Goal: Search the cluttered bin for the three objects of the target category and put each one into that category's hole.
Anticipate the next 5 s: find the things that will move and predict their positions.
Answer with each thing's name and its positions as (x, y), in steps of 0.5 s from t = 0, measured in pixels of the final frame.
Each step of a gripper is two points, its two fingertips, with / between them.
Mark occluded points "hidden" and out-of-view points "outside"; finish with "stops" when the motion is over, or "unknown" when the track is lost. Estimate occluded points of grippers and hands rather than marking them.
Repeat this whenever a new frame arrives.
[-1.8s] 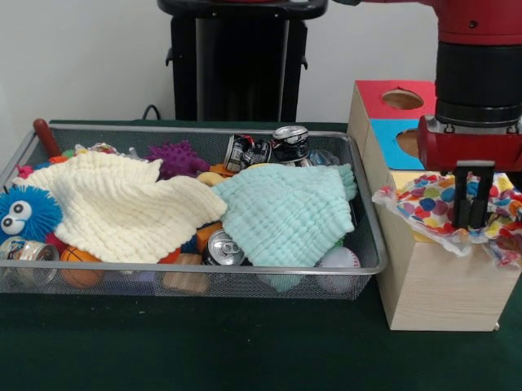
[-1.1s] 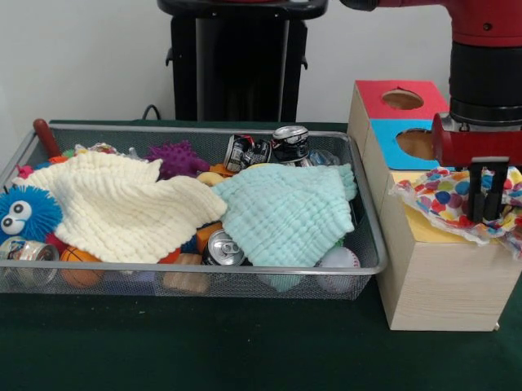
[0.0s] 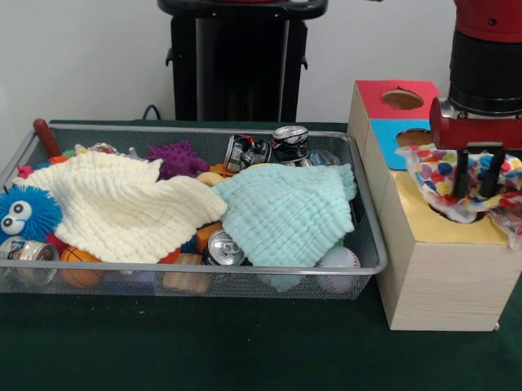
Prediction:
polka-dot tissue paper: (470, 182) (480, 178) (471, 181) (468, 187) stops
gripper: (472, 199)/(468, 199) (493, 195)/(457, 195) (478, 195)/(442, 194) (466, 195)/(431, 192) (463, 194)/(426, 189) (461, 193)/(423, 188) (464, 178)/(426, 173) (491, 128)/(449, 122) (508, 85)/(495, 84) (497, 80)/(497, 80) (498, 86)/(498, 86)

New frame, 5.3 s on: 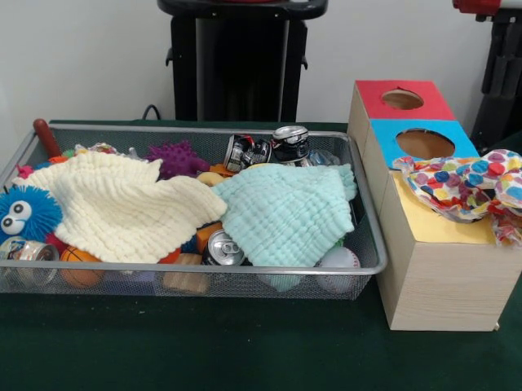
polka-dot tissue paper: (467, 191) (467, 191) (467, 191) (467, 191) (467, 191) (467, 191) (468, 191) (469, 191) (469, 191) (469, 191) (471, 201)
gripper: (495, 94)/(495, 94) (483, 116)/(483, 116) (471, 137)/(471, 137) (474, 150)/(474, 150) (471, 168)/(471, 168) (466, 177)/(466, 177) (470, 186)/(470, 186) (480, 190)/(480, 190) (471, 186)/(471, 186) (464, 182)/(464, 182) (450, 224)/(450, 224)

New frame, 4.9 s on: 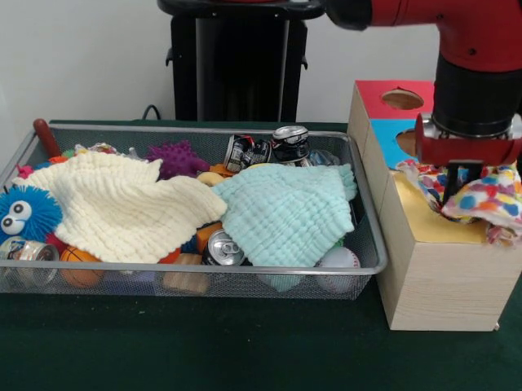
polka-dot tissue paper: (471, 197) (472, 211) (473, 206) (473, 200) stops
gripper: (453, 208)/(453, 208) (451, 255)/(451, 255) (446, 232)/(446, 232) (451, 163)/(451, 163) (448, 134)/(448, 134) (440, 137)/(440, 137) (442, 158)/(442, 158) (473, 171)/(473, 171) (497, 179)/(497, 179) (498, 197)/(498, 197) (496, 209)/(496, 209)

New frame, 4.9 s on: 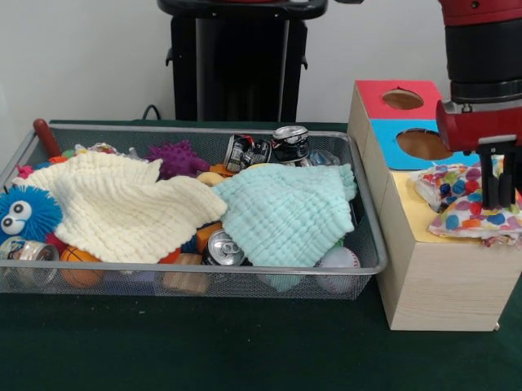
polka-dot tissue paper: (473, 201) (471, 198) (467, 193) (466, 191) (465, 189) (459, 187) (453, 189) (448, 195) (444, 202) (445, 205) (446, 196)
gripper: (496, 208)/(496, 208) (491, 211)/(491, 211) (483, 204)/(483, 204) (481, 200)/(481, 200) (480, 198)/(480, 198) (474, 194)/(474, 194) (465, 196)/(465, 196) (445, 216)/(445, 216) (433, 243)/(433, 243) (432, 247)/(432, 247) (437, 214)/(437, 214)

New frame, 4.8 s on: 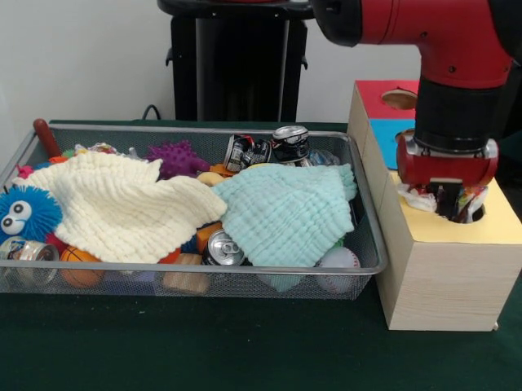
polka-dot tissue paper: (445, 199) (446, 193) (446, 189) (446, 187) (446, 187) (446, 188) (446, 188) (446, 189) (445, 190) stops
gripper: (433, 228)/(433, 228) (450, 186)/(450, 186) (468, 156)/(468, 156) (445, 144)/(445, 144) (429, 150)/(429, 150) (443, 173)/(443, 173) (448, 187)/(448, 187) (444, 191)/(444, 191) (445, 191)/(445, 191) (448, 194)/(448, 194) (455, 211)/(455, 211)

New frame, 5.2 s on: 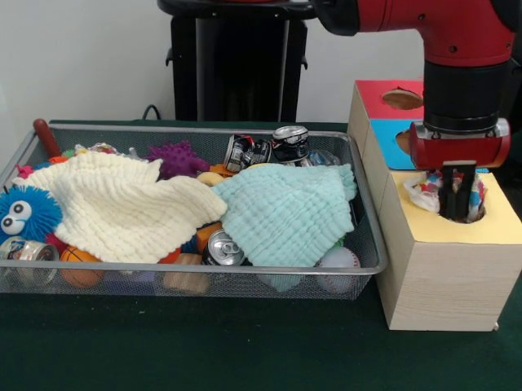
gripper: (451, 218)/(451, 218) (452, 215)/(452, 215) (471, 189)/(471, 189) (482, 171)/(482, 171) (462, 164)/(462, 164) (441, 166)/(441, 166) (436, 175)/(436, 175) stops

